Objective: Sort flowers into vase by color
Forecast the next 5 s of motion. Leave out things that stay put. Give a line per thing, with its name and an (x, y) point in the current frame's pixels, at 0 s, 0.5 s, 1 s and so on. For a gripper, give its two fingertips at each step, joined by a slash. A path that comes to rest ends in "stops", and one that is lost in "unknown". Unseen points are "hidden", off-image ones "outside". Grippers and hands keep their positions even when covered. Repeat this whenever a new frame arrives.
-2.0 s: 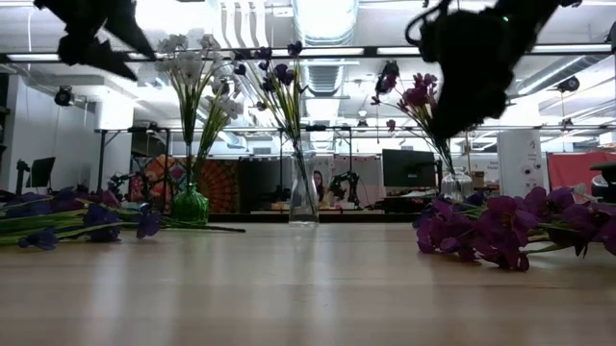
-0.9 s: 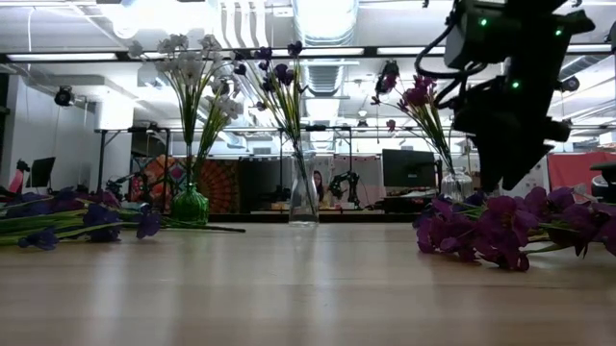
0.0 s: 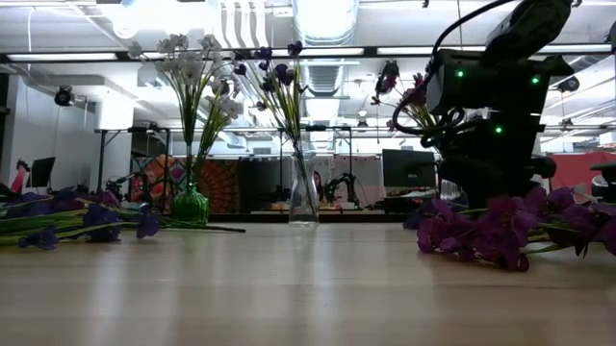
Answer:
dark violet flower bunch: (470, 213) (459, 209) (404, 156) (385, 114) (365, 72) (346, 31) (325, 44) (318, 60) (314, 77) (314, 95) (316, 110)
robot's right gripper: (477, 234)/(494, 228) (468, 222)/(474, 221) (401, 154)/(404, 156) (357, 64)/(359, 67) (345, 2)/(347, 4) (346, 21)/(348, 23) (330, 26)/(332, 28) (315, 46)/(317, 47) (314, 50)/(317, 52) (310, 56)/(317, 61) (308, 66)/(320, 73)

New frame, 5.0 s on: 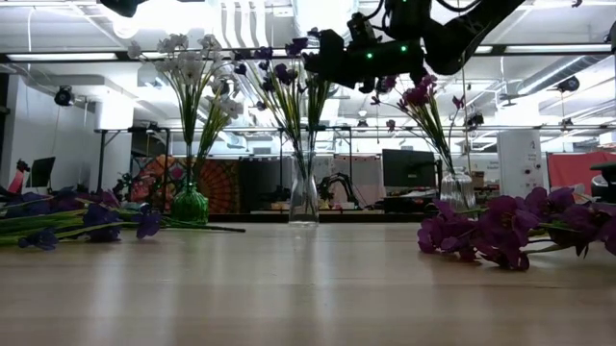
dark violet flower bunch: (316, 110) (322, 113) (327, 114) stops
robot's left gripper: outside outside outside outside outside (46, 100)/(46, 104) outside outside outside (28, 114)/outside (101, 115)/(85, 118)
robot's right gripper: (308, 66)/(320, 73) (318, 65)/(333, 75) (328, 50)/(343, 62) (333, 13)/(346, 32) outside/(358, 2) outside outside outside/(425, 19) (536, 69)/(514, 100) outside/(571, 166) outside/(585, 217)

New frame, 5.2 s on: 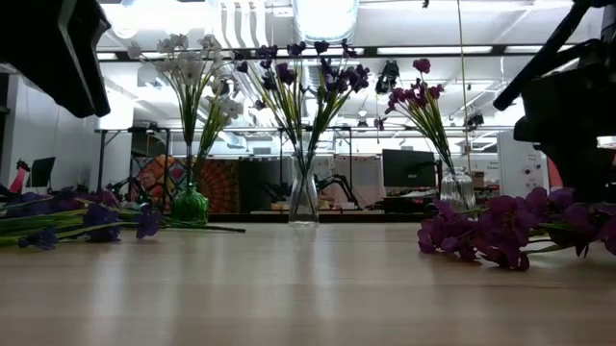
magenta flower bunch: (529, 229) (521, 218) (483, 141) (434, 20) (438, 21) (452, 44) (457, 56) (457, 66) (456, 74) stops
robot's left gripper: (105, 114)/(90, 117) (110, 112)/(97, 116) (125, 105)/(113, 111) (177, 63)/(172, 68) (194, 60)/(193, 67) (209, 70)/(210, 80) (208, 51)/(212, 59) (205, 53)/(208, 62) stops
robot's right gripper: outside/(593, 225) outside (531, 141)/(527, 141) outside (430, 24)/(431, 25) (450, 50)/(452, 51) (453, 61)/(455, 61) (453, 67)/(455, 67) (451, 72)/(453, 73) stops

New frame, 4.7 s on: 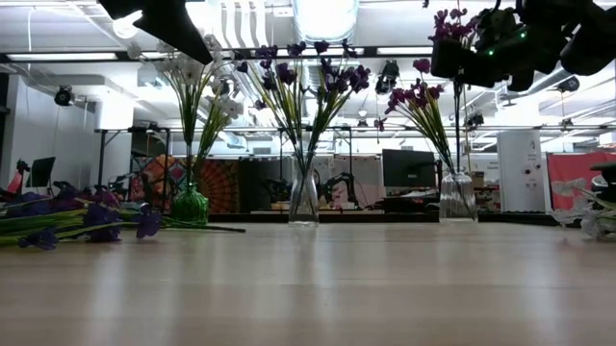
magenta flower bunch: (456, 78) (456, 78) (452, 109) (451, 127) stops
white flower bunch: (595, 211) (595, 211) (595, 211) (595, 211) (595, 211) (595, 211) (595, 211) (595, 211) (595, 211) (592, 218) (584, 221)
robot's left gripper: (205, 53)/(207, 62) (205, 53)/(208, 62) (204, 54)/(209, 62) (204, 54)/(209, 62) (194, 67)/(197, 71) (163, 85)/(170, 79) (78, 110)/(79, 103) (98, 111)/(94, 105) (122, 98)/(112, 89) (134, 87)/(125, 80) (144, 83)/(139, 77)
robot's right gripper: (452, 76)/(454, 76) (450, 76)/(456, 77) (443, 85)/(459, 86) (437, 92)/(460, 95) (441, 97)/(465, 103) (434, 88)/(457, 97) (424, 70)/(441, 87) (448, 129)/(464, 146) outside outside outside

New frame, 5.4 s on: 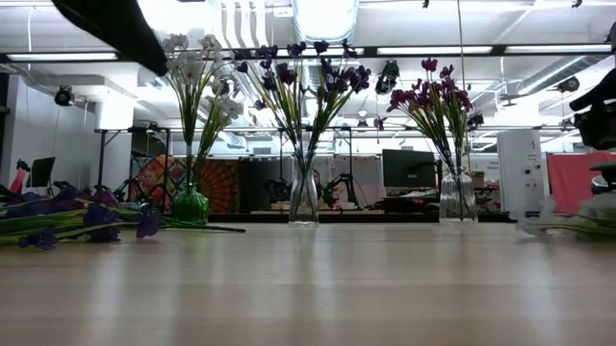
white flower bunch: (576, 221) (543, 221) (543, 221) (543, 221) (518, 216) (490, 159) (435, 35) (392, 19) (363, 23) (350, 27) (352, 27)
robot's left gripper: (163, 73)/(163, 68) (216, 68)/(208, 58) (215, 74)/(209, 63) (219, 83)/(216, 75) (233, 79)/(230, 66) (249, 75)/(245, 58) outside outside outside outside outside
robot's right gripper: outside (608, 190)/(610, 191) outside outside outside (569, 176)/(568, 177) outside outside outside outside outside

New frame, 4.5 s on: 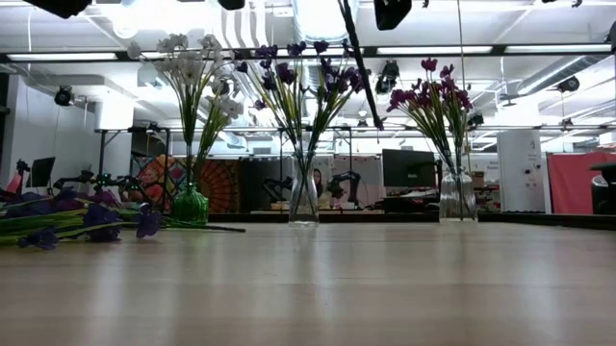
white flower bunch: (350, 27) (352, 27) (352, 27) (350, 27) (326, 25) (269, 15) (220, 10) (177, 8) (152, 10) (149, 17) (155, 23)
robot's left gripper: outside outside outside outside outside outside outside outside outside outside (163, 5)/(164, 4)
robot's right gripper: outside outside outside outside outside outside outside outside outside/(345, 0) outside outside

